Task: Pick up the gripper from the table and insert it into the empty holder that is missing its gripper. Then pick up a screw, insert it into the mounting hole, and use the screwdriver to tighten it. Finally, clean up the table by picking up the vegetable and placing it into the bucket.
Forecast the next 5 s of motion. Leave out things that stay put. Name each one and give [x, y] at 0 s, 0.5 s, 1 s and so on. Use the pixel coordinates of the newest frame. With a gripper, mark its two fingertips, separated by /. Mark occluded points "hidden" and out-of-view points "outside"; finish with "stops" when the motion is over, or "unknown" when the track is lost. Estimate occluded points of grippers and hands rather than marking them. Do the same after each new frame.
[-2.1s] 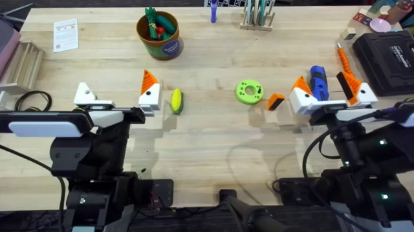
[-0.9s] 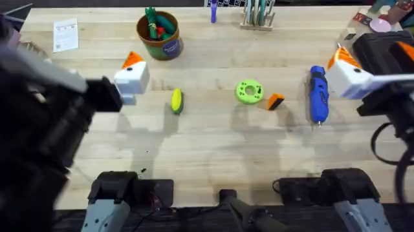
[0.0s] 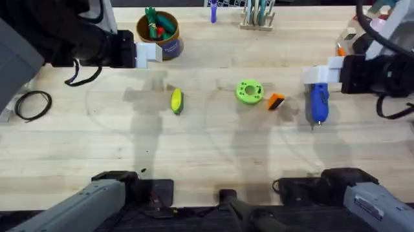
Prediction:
yellow and green toy corn: [177, 101] [177, 101] [174, 101] [170, 100] stops
robot's left gripper: [117, 57]/[152, 57] [129, 78]/[164, 78] [148, 92]/[182, 91] [159, 106]/[185, 106] [173, 105]/[173, 105] [173, 85]/[173, 85] [165, 57]/[165, 57] [143, 54]/[182, 56] [127, 52]/[171, 61] [100, 39]/[152, 54] [56, 21]/[118, 26]

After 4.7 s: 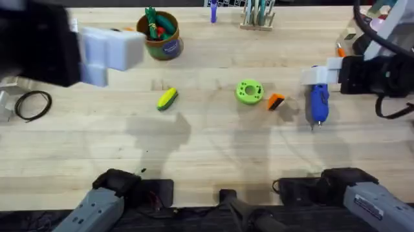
robot's left gripper: [66, 19]/[131, 33] [86, 41]/[135, 44] [159, 70]/[191, 93] [198, 108]/[213, 144] [202, 115]/[214, 152] [199, 109]/[213, 145] stops
robot's right gripper: [307, 76]/[344, 76] [307, 76]/[344, 76] [307, 76]/[344, 76] [307, 76]/[344, 76] [307, 76]/[344, 76] [307, 76]/[344, 76] [307, 76]/[344, 76] [307, 76]/[344, 76] [307, 77]/[343, 80] [299, 78]/[341, 84] [269, 87]/[305, 91]

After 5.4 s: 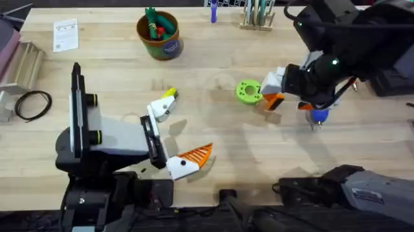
orange gripper finger with black pad: [276, 102] [276, 102] [276, 102] [276, 102] [279, 102] [277, 95] [252, 73] [213, 91] [204, 100] [195, 110] [188, 115]
robot's right gripper: [270, 96]/[298, 105] [266, 102]/[291, 109] [270, 100]/[291, 107] [270, 97]/[289, 102] [279, 98]/[279, 98] [285, 94]/[285, 94] [253, 71]/[253, 71] [221, 90]/[221, 90] [216, 108]/[216, 108] [204, 107]/[204, 107] [200, 112]/[200, 112]

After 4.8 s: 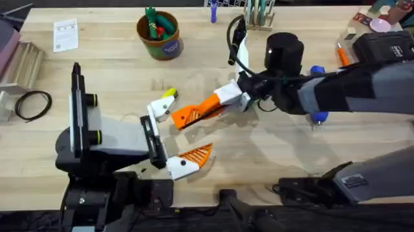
orange gripper finger with black pad: [190, 115] [187, 114] [184, 112] [183, 110] [181, 109] [178, 108] [176, 106] stops
robot's right gripper: [201, 112]/[201, 112] [199, 109]/[199, 109] [195, 109]/[195, 109] [194, 106]/[194, 106] [192, 102]/[192, 102] [187, 98]/[187, 98] [182, 101]/[182, 101] [180, 100]/[180, 100] [176, 90]/[183, 103] [216, 74]/[228, 91] [263, 82]/[291, 84]

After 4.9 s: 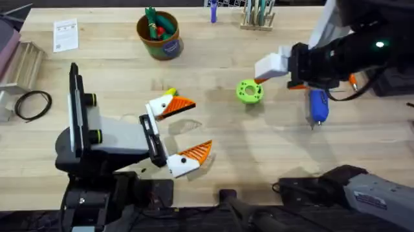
small black screw: [259, 90] [259, 90] hidden hidden hidden hidden hidden hidden hidden hidden [270, 77]
robot's right gripper: [259, 79]/[287, 84] [257, 87]/[280, 81] [256, 91]/[268, 85] [256, 93]/[265, 89] [257, 91]/[263, 88] [257, 91]/[263, 88] [257, 90]/[262, 87] [257, 90]/[262, 88] [260, 89]/[260, 89] [262, 91]/[262, 91] [274, 71]/[274, 71]

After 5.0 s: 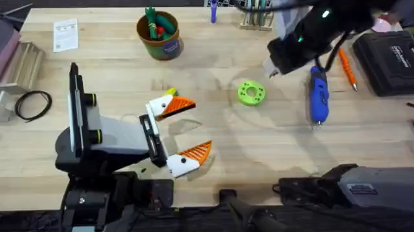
small black screw: [270, 77] [246, 62] hidden hidden hidden hidden hidden hidden hidden hidden hidden
robot's right gripper: [274, 71]/[274, 71] [253, 53]/[253, 53] [197, 60]/[197, 60] [174, 77]/[174, 77] [161, 93]/[161, 93] [160, 98]/[160, 98] [160, 99]/[160, 99] [162, 96]/[162, 96] [162, 97]/[162, 97] [161, 98]/[161, 98] [158, 92]/[158, 92]

